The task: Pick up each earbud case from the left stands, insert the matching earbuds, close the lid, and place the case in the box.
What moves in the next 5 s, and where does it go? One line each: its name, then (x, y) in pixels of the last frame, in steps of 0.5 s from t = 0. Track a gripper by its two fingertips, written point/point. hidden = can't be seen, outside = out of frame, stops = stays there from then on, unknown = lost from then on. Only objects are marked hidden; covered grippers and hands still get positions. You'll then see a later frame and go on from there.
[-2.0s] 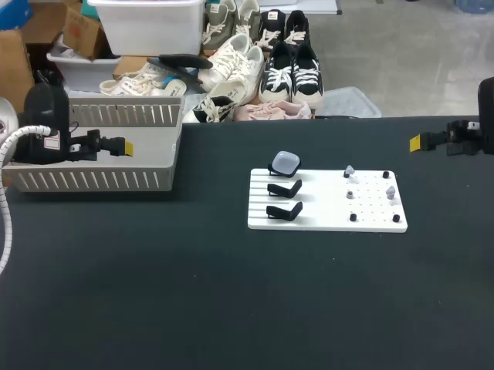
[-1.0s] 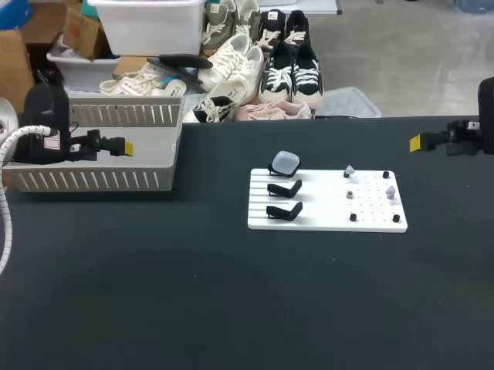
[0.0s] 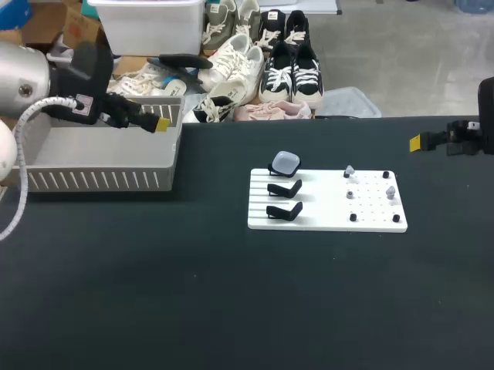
robot's left gripper: (140, 108)/(166, 124) (177, 102)/(191, 128) (210, 114)/(216, 145) (237, 129)/(239, 159) (252, 141)/(252, 171) (261, 145)/(262, 171) (270, 145)/(271, 167) (272, 149)/(272, 169) (277, 153)/(277, 171) (280, 154)/(280, 169) (282, 157)/(282, 169)

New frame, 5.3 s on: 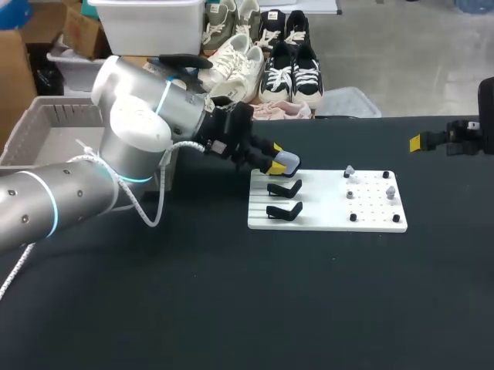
lavender earbud case: (286, 163) (278, 152) (271, 141) (265, 140) (260, 152) (258, 159) (258, 160) (265, 163) (275, 167) (280, 169) (279, 169)
robot's left gripper: (284, 157)/(283, 169) (284, 158)/(283, 169) (275, 147)/(274, 155) (263, 135)/(260, 144) (258, 146)/(255, 157) (256, 158)/(254, 169) (255, 158)/(254, 169) (266, 169)/(265, 180) (278, 166)/(276, 177) stops
robot's right gripper: (413, 146)/(447, 149) (413, 146)/(447, 149) (413, 146)/(447, 149) (413, 146)/(447, 149) (413, 146)/(447, 149) (413, 146)/(447, 149) (413, 146)/(447, 149) (413, 146)/(447, 149) (393, 158)/(426, 153) (354, 170)/(386, 155) (324, 179)/(356, 162)

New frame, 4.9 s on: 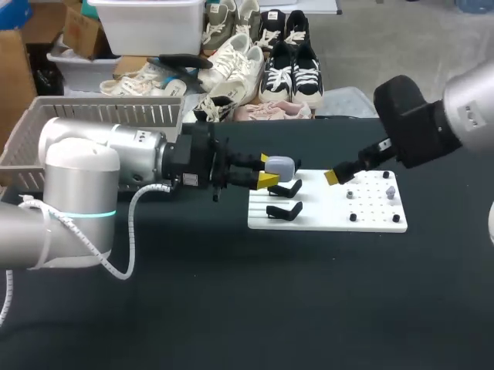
robot's right gripper: (329, 178)/(361, 161) (301, 185)/(333, 167) (281, 178)/(314, 162) (281, 177)/(315, 162) (284, 176)/(318, 162) (284, 173)/(319, 160) (291, 153)/(326, 136) (345, 159)/(386, 136) (366, 182)/(410, 160) (374, 196)/(417, 179) (386, 191)/(407, 183)

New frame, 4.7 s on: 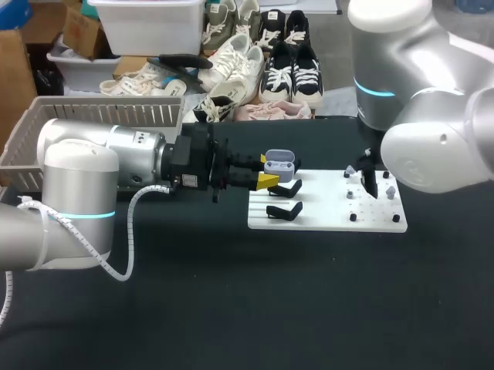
lavender earbud: (391, 191) (391, 191) (391, 191) (391, 191) hidden hidden hidden hidden hidden (314, 155) (303, 153)
robot's right gripper: (378, 193)/(414, 179) (385, 192)/(404, 185) (384, 192)/(401, 185) (386, 193)/(402, 187) (388, 195)/(400, 190) (391, 195)/(399, 191) (390, 194)/(397, 191) (386, 188)/(393, 185) (351, 168)/(358, 165) (309, 162)/(317, 157) (301, 158)/(308, 153)

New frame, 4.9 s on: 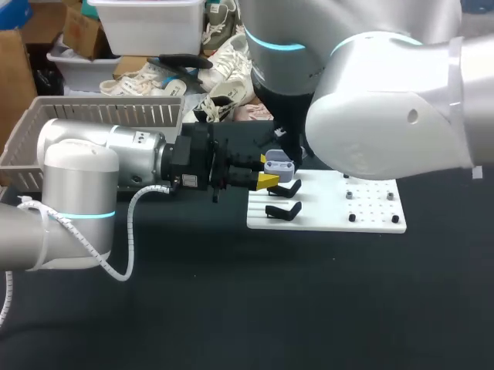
lavender earbud: (303, 153) hidden hidden (303, 153) (301, 155) (299, 156) (295, 156) (290, 156) (285, 155) stops
robot's right gripper: (301, 158)/(308, 154) (302, 156)/(310, 152) (296, 158)/(305, 157) (301, 155)/(310, 154) (300, 160)/(309, 161) (298, 157)/(306, 158) (302, 151)/(310, 152) (291, 151)/(299, 152) (282, 152)/(290, 154) (284, 159)/(292, 161) (282, 159)/(289, 161)

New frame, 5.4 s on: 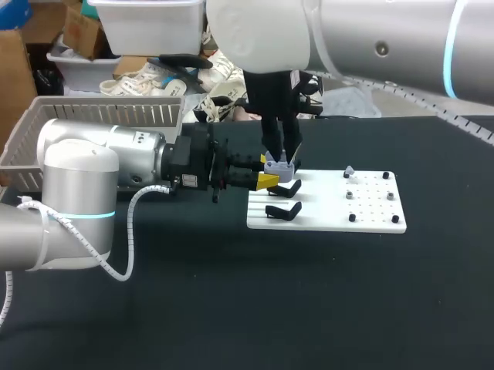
robot's right gripper: (282, 160)/(290, 161) (282, 162)/(290, 163) (282, 165)/(290, 167) (283, 152)/(302, 156) (313, 134)/(346, 139) (323, 147)/(356, 155) (333, 154)/(358, 164) (341, 156)/(369, 167) (344, 169)/(364, 177) (341, 169)/(359, 176) (342, 169)/(358, 175)

